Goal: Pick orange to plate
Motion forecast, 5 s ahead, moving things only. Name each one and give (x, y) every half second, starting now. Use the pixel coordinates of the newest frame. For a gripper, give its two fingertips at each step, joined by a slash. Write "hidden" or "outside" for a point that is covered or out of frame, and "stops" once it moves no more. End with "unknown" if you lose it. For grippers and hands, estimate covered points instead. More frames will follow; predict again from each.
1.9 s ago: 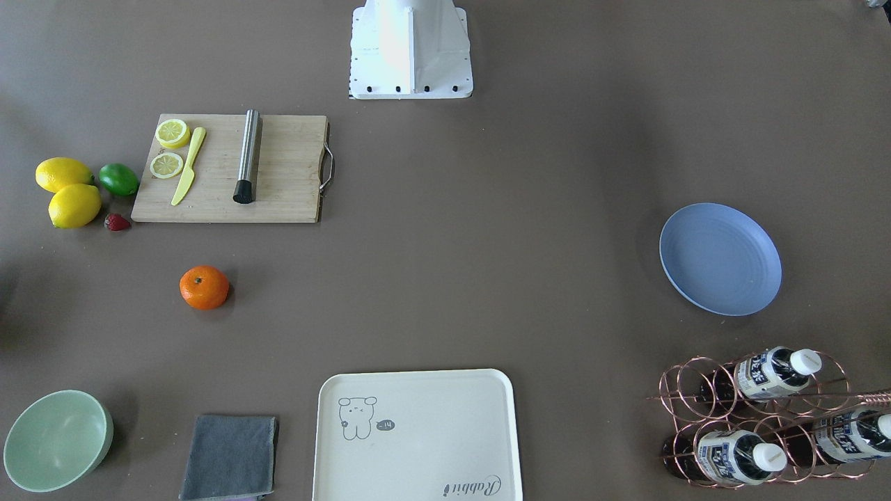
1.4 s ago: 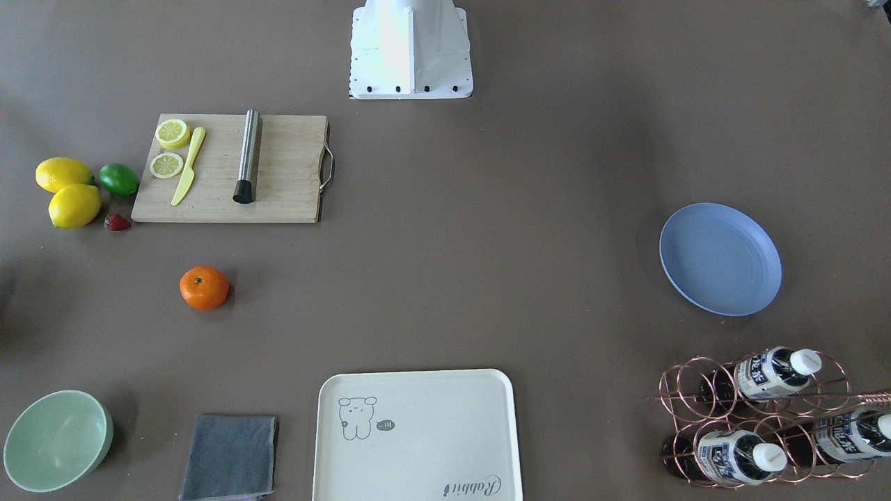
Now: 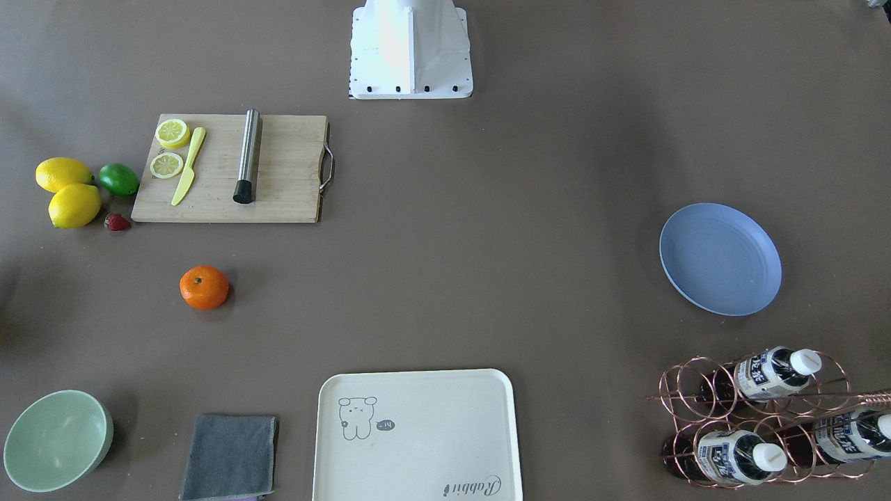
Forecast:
blue plate: (720, 259) (720, 259) (720, 259) (720, 259) (719, 259) (717, 259) (704, 260) (685, 264) (655, 265) (551, 245) (499, 240)
robot's left gripper: outside outside (866, 249)/(820, 238) (814, 264)/(772, 256) (802, 263)/(760, 255) (785, 262)/(749, 254) (765, 261)/(761, 260) (759, 261)/(757, 261) (723, 262)/(721, 262) (612, 236)/(610, 236) (502, 213)/(500, 213)
robot's right gripper: outside outside outside outside outside outside outside outside outside (28, 248)/outside (94, 259)/(27, 266)

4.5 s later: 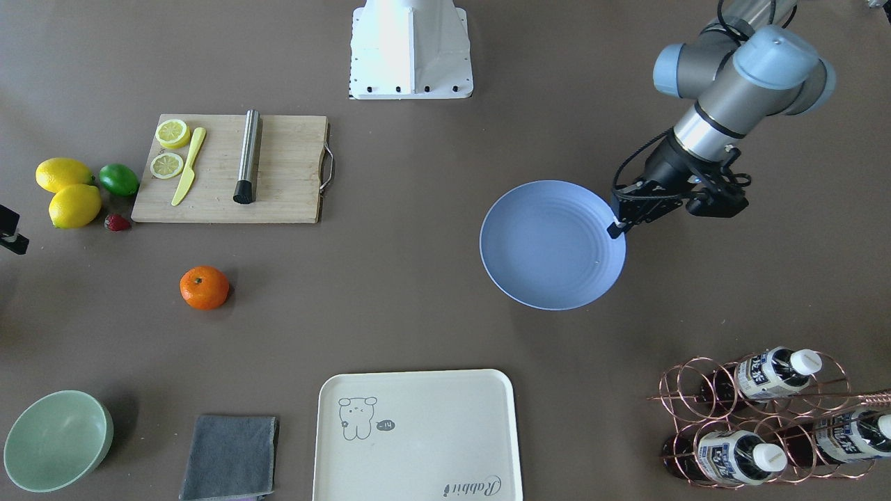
blue plate: (553, 245) (501, 240) (449, 236) (398, 231) (406, 244) (411, 252) stops
orange: (205, 287) (205, 287) (205, 287) (205, 287) (205, 287) (205, 287) (205, 287) (205, 287) (205, 287) (205, 287) (242, 280)
robot's left gripper: (617, 237)/(614, 237) (505, 214)/(503, 214) (462, 201)/(460, 201) (457, 217)/(455, 218) (469, 231)/(466, 231) (487, 228)/(450, 234) (499, 235)/(454, 239) (506, 241)/(460, 243) stops
robot's right gripper: (24, 248)/outside (93, 258)/(26, 266) (114, 265)/(48, 271) (118, 265)/(52, 272) (126, 264)/(62, 271) (154, 296)/(94, 303) (204, 303)/(148, 308) (226, 296)/(172, 299) (224, 292)/(171, 294) (228, 290)/(176, 292) (234, 289)/(192, 291)

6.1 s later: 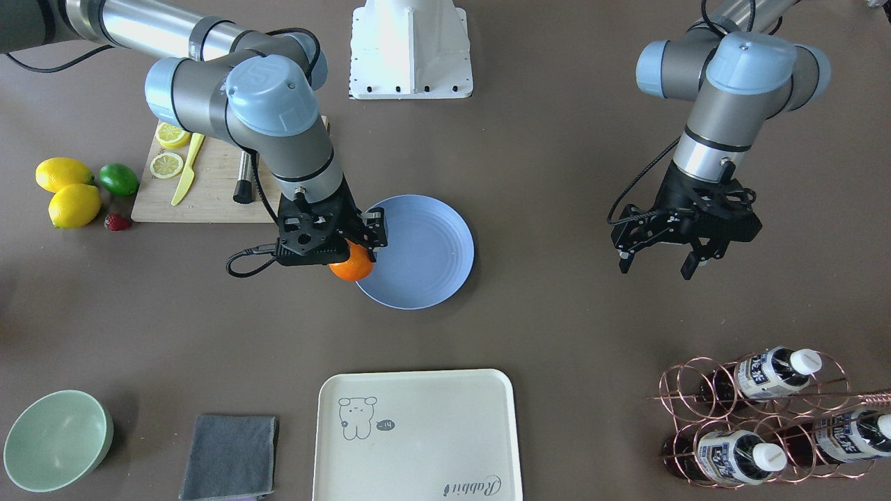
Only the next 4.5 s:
orange: (349, 259) (389, 249) (399, 249) (405, 250) stops
robot's left gripper: (680, 279)/(621, 273) (743, 267)/(685, 261) (804, 262)/(743, 255) (816, 260)/(754, 253) (858, 248)/(795, 240) outside outside outside stops
robot's right gripper: (372, 260)/(328, 263) (413, 249)/(371, 253) (425, 251)/(386, 256) (437, 246)/(392, 250) (421, 255)/(366, 258) (256, 257)/(189, 263) outside outside outside outside

